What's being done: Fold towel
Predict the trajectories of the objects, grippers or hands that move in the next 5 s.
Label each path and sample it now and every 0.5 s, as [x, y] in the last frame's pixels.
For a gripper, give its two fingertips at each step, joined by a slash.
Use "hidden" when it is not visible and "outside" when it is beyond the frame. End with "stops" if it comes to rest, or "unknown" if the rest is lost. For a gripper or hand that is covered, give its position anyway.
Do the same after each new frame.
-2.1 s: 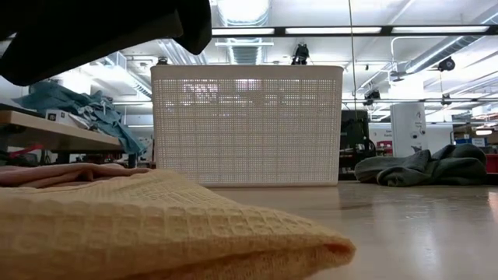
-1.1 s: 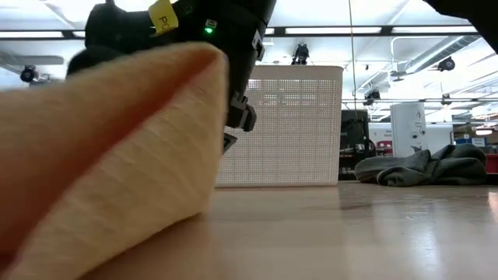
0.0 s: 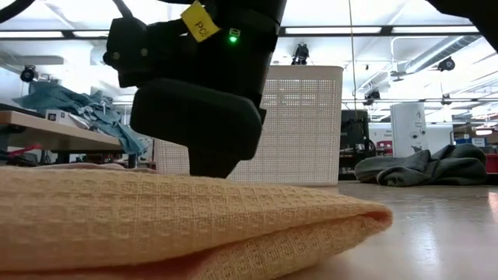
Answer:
yellow waffle towel: [152, 224] [186, 221] [214, 218] [214, 218] [212, 218] [208, 218] [190, 220] [168, 222] [154, 222] [140, 222] [130, 222]
right gripper: [201, 196]/[205, 192] [247, 200]/[251, 196] [283, 204]/[287, 199] [276, 205]/[280, 201] [272, 204]/[276, 199] [267, 197]/[271, 193] [242, 172]/[247, 170] [220, 184]/[225, 180] [191, 173]/[197, 170] [163, 163]/[168, 160] [144, 159]/[149, 156]

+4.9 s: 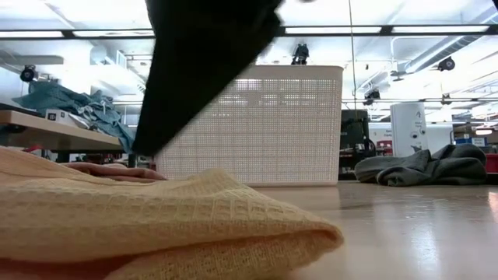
yellow waffle towel: [128, 222] [134, 224] [140, 226] [136, 226] [183, 227] [196, 227] [214, 227] [213, 226] [207, 219] stops
left gripper: outside outside outside outside outside outside outside outside outside [12, 41]/[17, 37] [85, 100]/[91, 94]
right gripper: [140, 155]/[146, 152] [160, 175]/[165, 172] [179, 196]/[184, 192] [185, 198]/[191, 194] [202, 194]/[207, 190] [197, 187]/[203, 184] [232, 205]/[238, 201] [166, 155]/[171, 152] [216, 180]/[222, 176] [238, 88]/[244, 86] [313, 107]/[318, 105]

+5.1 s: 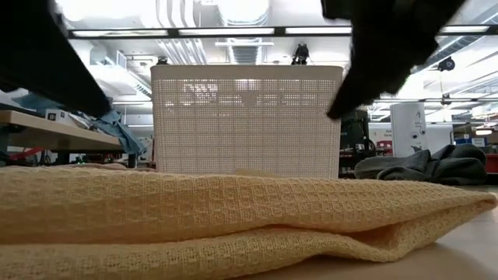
yellow waffle towel: [206, 218] [206, 218] [205, 216] [202, 213] [206, 183] [171, 175] [167, 179] [175, 175] [148, 171] [121, 167] [114, 154]
left gripper: [103, 114]/[109, 109] [91, 182]/[97, 177] [85, 198]/[92, 193] [92, 198]/[100, 193] [19, 97]/[26, 92] [22, 109]/[29, 103] outside outside outside outside outside
right gripper: [331, 118]/[335, 116] [329, 162]/[341, 166] [310, 180]/[326, 186] [268, 185]/[280, 186] [296, 99]/[304, 94] [207, 71]/[217, 68] [222, 93]/[230, 89] [218, 68]/[227, 64] [121, 81]/[131, 77] [23, 95]/[36, 91] [4, 71]/[6, 70]

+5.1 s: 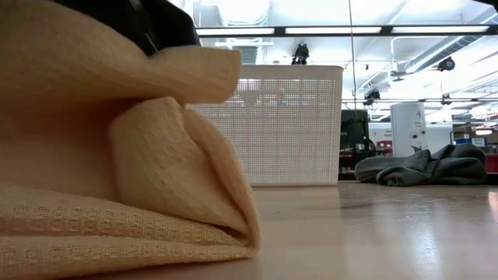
yellow waffle towel: [113, 152] [123, 181] [125, 192] [109, 183] [97, 167] [95, 170] [90, 174] [86, 177] [84, 178] [84, 180] [115, 163]
right gripper: [0, 66]/[0, 66] [79, 96]/[139, 81] [137, 82]/[163, 78] [82, 144]/[144, 140] [35, 0]/[54, 4] outside outside outside outside [14, 11]/[19, 13] [86, 19]/[96, 19]

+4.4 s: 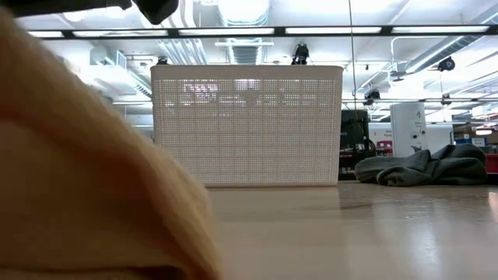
yellow waffle towel: [78, 183] [109, 167] [139, 150] [160, 143] [174, 142] [188, 140] [219, 152] [241, 167] [230, 183] [218, 185] [207, 180]
left gripper: outside outside outside outside outside [61, 54]/[67, 50] [152, 73]/[157, 68] [220, 73]/[226, 69] [245, 106]/[250, 102] [244, 110]/[248, 107] [231, 100]/[236, 97]
right gripper: [0, 9]/[4, 12] [72, 17]/[80, 18] [144, 25]/[157, 23] [200, 31]/[214, 28] [244, 35]/[258, 33] [289, 39]/[302, 37] [348, 71]/[345, 52] [365, 68]/[363, 51] [373, 69]/[371, 58] [338, 77]/[348, 89] [324, 107]/[332, 103]

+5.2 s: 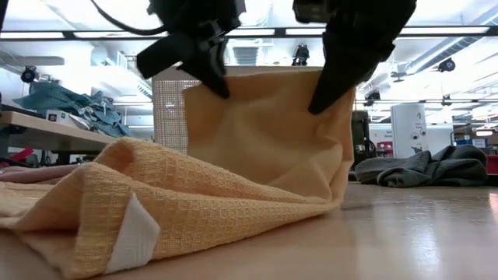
yellow waffle towel: [202, 177] [185, 172] [168, 169] [159, 176] [175, 183] [191, 191] [181, 194] [171, 198] [171, 206] [144, 222] [127, 224]
left gripper: [225, 98]/[230, 94] [172, 104]/[177, 100] [121, 114]/[127, 109] [82, 132]/[89, 127] [49, 144]/[56, 139] [16, 156]/[23, 152] [33, 150]/[55, 140] [51, 144]/[87, 128] outside outside outside
right gripper: [312, 112]/[320, 107] [257, 89]/[266, 84] [192, 72]/[202, 68] [97, 84]/[108, 80] [48, 100]/[54, 98] [0, 117]/[0, 117] [0, 84]/[2, 82] [0, 51]/[4, 47] [140, 183]/[160, 175] [294, 237]/[303, 227] [235, 261]/[246, 256]

